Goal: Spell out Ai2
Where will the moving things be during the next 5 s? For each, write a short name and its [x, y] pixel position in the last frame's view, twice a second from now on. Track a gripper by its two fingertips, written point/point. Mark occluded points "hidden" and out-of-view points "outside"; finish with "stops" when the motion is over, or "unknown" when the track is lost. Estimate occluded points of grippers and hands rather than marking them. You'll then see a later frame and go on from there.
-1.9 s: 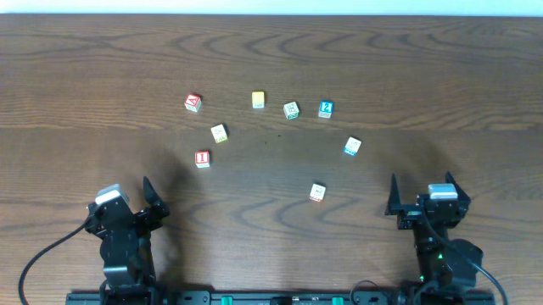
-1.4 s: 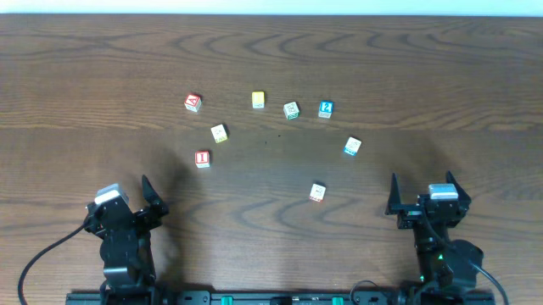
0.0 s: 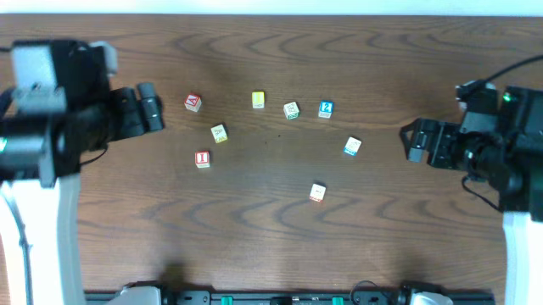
red letter A block: [193, 103] [193, 103] [193, 103] [193, 103] [193, 103] [193, 103] [193, 103] [193, 104] [193, 103] [199, 96] [229, 98]
left gripper: [89, 124]/[160, 115] [142, 123]/[185, 94] [173, 117]/[200, 80] [184, 115]/[206, 79] [187, 115]/[207, 80] [188, 114]/[206, 85] [190, 113]/[202, 90] [191, 110]/[197, 97] [190, 108]/[197, 96] [194, 100]/[204, 90] [222, 99]/[236, 96]
right gripper: [400, 132]/[467, 142] [391, 143]/[448, 158] [395, 148]/[447, 167] [395, 150]/[447, 169] [395, 151]/[447, 169] [396, 153]/[448, 171] stops

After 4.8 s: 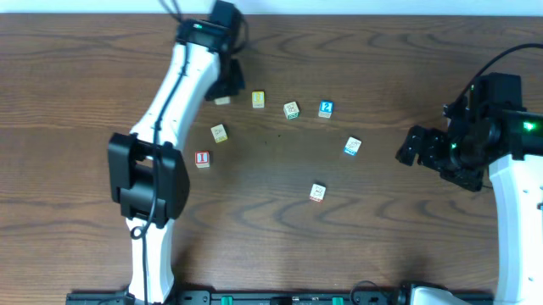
red letter A block: [221, 96] [241, 103] [250, 119] [255, 124] [260, 130] stops
left gripper: [215, 97]/[228, 92] [233, 102]/[249, 101] [243, 118]/[258, 118] [248, 123]/[263, 124] [253, 128]/[268, 130] [253, 130]/[268, 132] [249, 130]/[272, 132] [246, 116]/[272, 118] [210, 119]/[243, 120] [174, 181]/[208, 181] [202, 164]/[230, 160]

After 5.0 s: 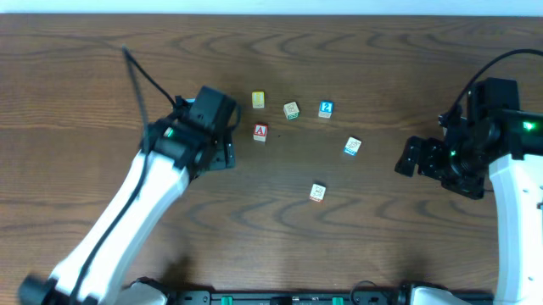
left gripper: [202, 164]/[230, 160] [189, 162]/[224, 156] [183, 159]/[221, 153] [185, 159]/[219, 155] [189, 160]/[214, 157] [193, 158]/[211, 157] [207, 150]/[222, 149] [227, 137]/[243, 137] [252, 129]/[267, 130] [266, 124]/[281, 125] [271, 131]/[287, 132]

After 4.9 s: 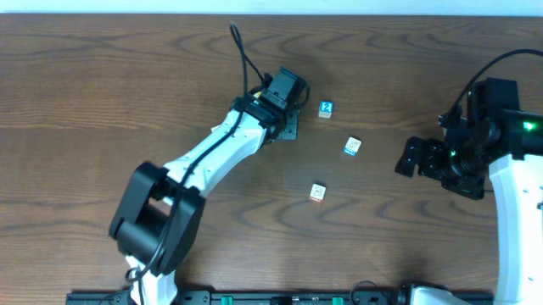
left gripper: [271, 130]/[287, 131] [271, 135]/[286, 136] [271, 135]/[286, 136] [271, 136]/[285, 137] [269, 135]/[287, 137] [267, 135]/[288, 137] [265, 134]/[290, 137] [265, 132]/[291, 136] [257, 130]/[283, 136] [218, 129]/[255, 131] [172, 132]/[208, 134]
right gripper: [396, 165]/[448, 180] [396, 165]/[448, 180] [396, 165]/[448, 180] [396, 165]/[448, 180] [396, 165]/[448, 180] [396, 165]/[448, 180] [396, 165]/[448, 180] [396, 165]/[448, 180] [395, 165]/[448, 180] [360, 162]/[414, 170] [329, 159]/[380, 170]

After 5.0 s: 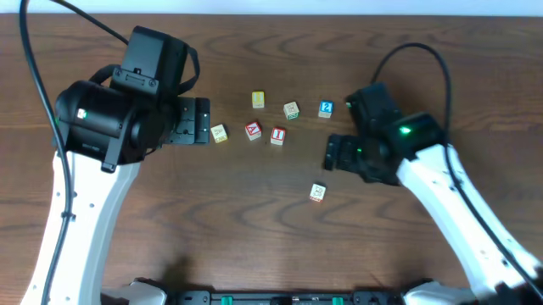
left gripper: [172, 132]/[208, 134] [206, 126]/[235, 139] [219, 125]/[244, 139] [231, 124]/[254, 139] [241, 123]/[262, 139] [245, 125]/[260, 137] [246, 127]/[259, 136] [246, 128]/[259, 135] [245, 130]/[259, 133] [244, 131]/[259, 133] [240, 130]/[257, 132]
right gripper: [329, 159]/[380, 170] [314, 157]/[364, 169] [321, 160]/[372, 172] [328, 164]/[380, 175] [334, 167]/[386, 177] stops

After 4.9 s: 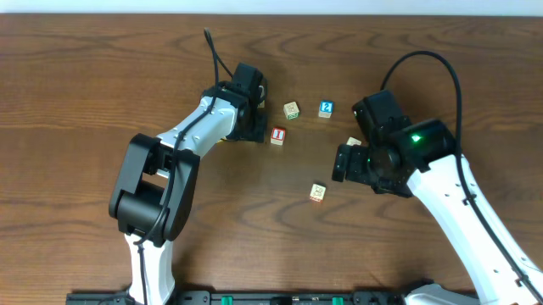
red letter A block: hidden [251, 133] [251, 133] [251, 133] [252, 133] [252, 133] [252, 133] [256, 133] [264, 135] [268, 136] [269, 136]
left gripper: [243, 131]/[260, 133] [227, 124]/[245, 126] [236, 130]/[241, 130] [241, 132]/[245, 133] [242, 132]/[246, 132] [243, 131]/[246, 132] [243, 133]/[246, 134] [246, 133]/[249, 134] [254, 134]/[257, 135] stops

